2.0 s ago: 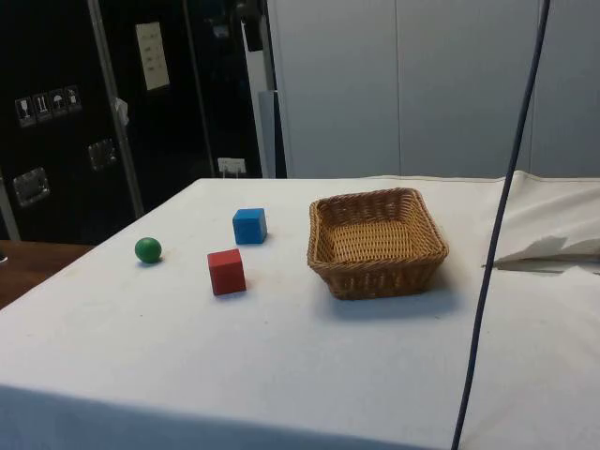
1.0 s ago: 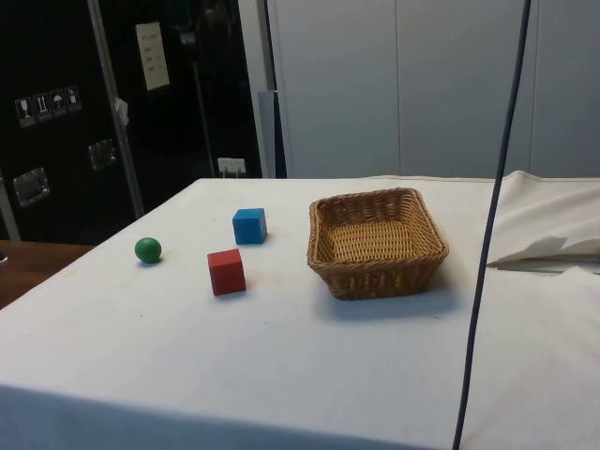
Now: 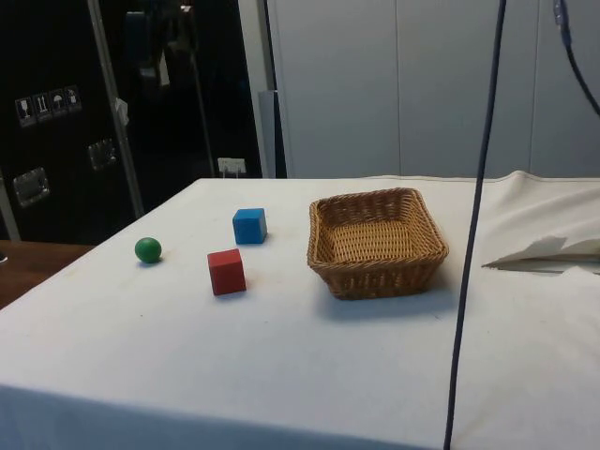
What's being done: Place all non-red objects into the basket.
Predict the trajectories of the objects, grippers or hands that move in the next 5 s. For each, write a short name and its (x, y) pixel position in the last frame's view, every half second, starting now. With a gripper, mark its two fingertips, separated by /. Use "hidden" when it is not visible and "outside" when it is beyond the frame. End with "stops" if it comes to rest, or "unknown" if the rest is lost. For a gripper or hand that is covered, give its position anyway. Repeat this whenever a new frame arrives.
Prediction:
robot gripper: (153, 95)/(187, 82) (142, 123)/(176, 109) (135, 148)/(169, 134) (130, 172)/(164, 158) (129, 197)/(164, 183) (129, 214)/(163, 199) (129, 227)/(163, 211) (129, 239)/(162, 222) (131, 247)/(160, 231) (135, 253)/(158, 238) (138, 259)/(157, 246)

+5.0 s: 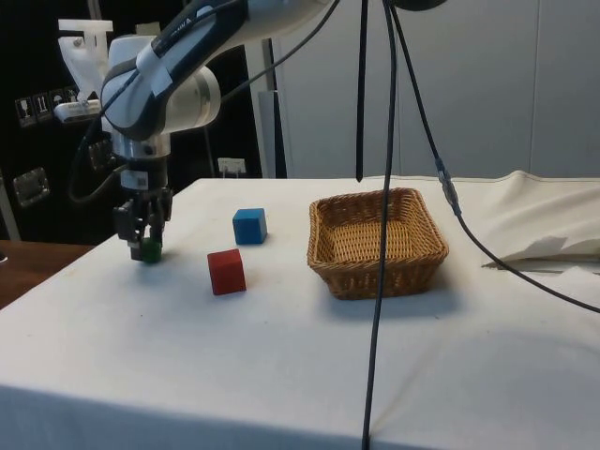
green ball: (148, 250) (148, 242) (150, 210) (161, 187) (181, 174) (200, 161) (215, 163) (232, 162) (258, 161) (281, 162) (300, 173)
robot gripper: (138, 259)/(157, 246) (139, 251)/(156, 238) (140, 218)/(157, 206) (152, 194)/(168, 182) (172, 181)/(187, 170) (191, 168)/(205, 158) (207, 169)/(219, 159) (225, 168)/(236, 158) (251, 168)/(261, 158) (276, 169)/(284, 158) (295, 180)/(302, 169)

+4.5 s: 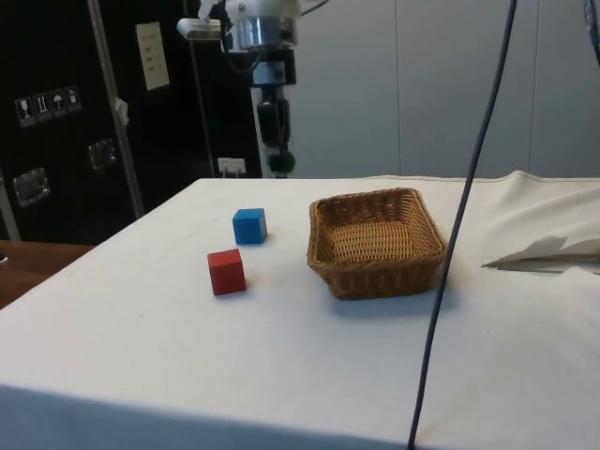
green ball: (281, 162) (300, 173) (319, 184) (337, 195) (338, 223) (339, 250) stops
robot gripper: (276, 169)/(284, 158) (295, 180)/(302, 169) (315, 191)/(320, 179) (335, 202)/(338, 189) (338, 204)/(342, 190) (341, 207)/(345, 190) (332, 189)/(338, 175) (316, 175)/(325, 163) (298, 169)/(308, 157) (277, 169)/(289, 156) (252, 178)/(265, 163)

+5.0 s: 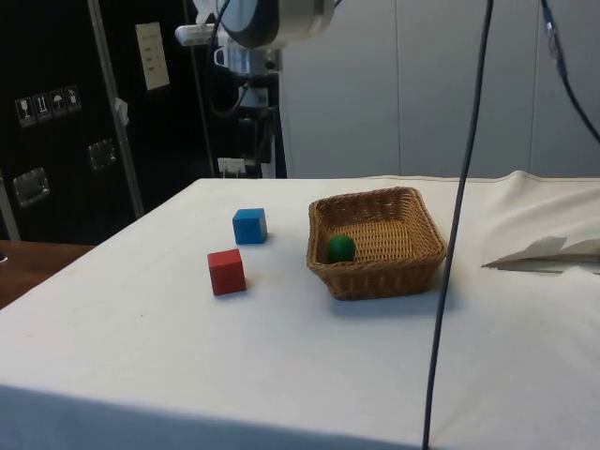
blue cube: (249, 226) (249, 226) (249, 226) (249, 226) (248, 228) (247, 230) (247, 225) (251, 205) (262, 178) (278, 156) (293, 136)
robot gripper: (252, 178)/(265, 163) (248, 190)/(262, 174) (244, 201)/(258, 185) (240, 213)/(254, 196) (240, 223)/(253, 206) (240, 233)/(251, 217) (241, 233)/(251, 218) (245, 213)/(255, 198) (257, 185)/(266, 172) (272, 162)/(281, 151) (290, 142)/(296, 132)

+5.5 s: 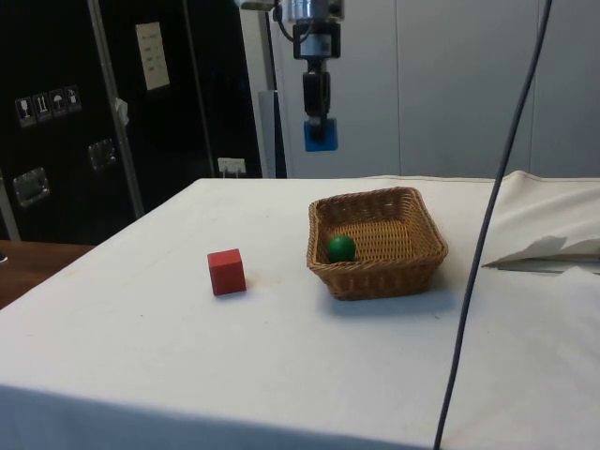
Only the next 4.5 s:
blue cube: (321, 135) (341, 142) (359, 155) (373, 175) (379, 193) (385, 211) (388, 222) stops
robot gripper: (317, 140)/(322, 131) (338, 147)/(342, 138) (357, 162)/(359, 150) (371, 181)/(373, 168) (375, 194)/(377, 180) (379, 208)/(380, 191) (376, 209)/(378, 192) (361, 191)/(366, 177) (344, 176)/(353, 165) (325, 164)/(339, 155)

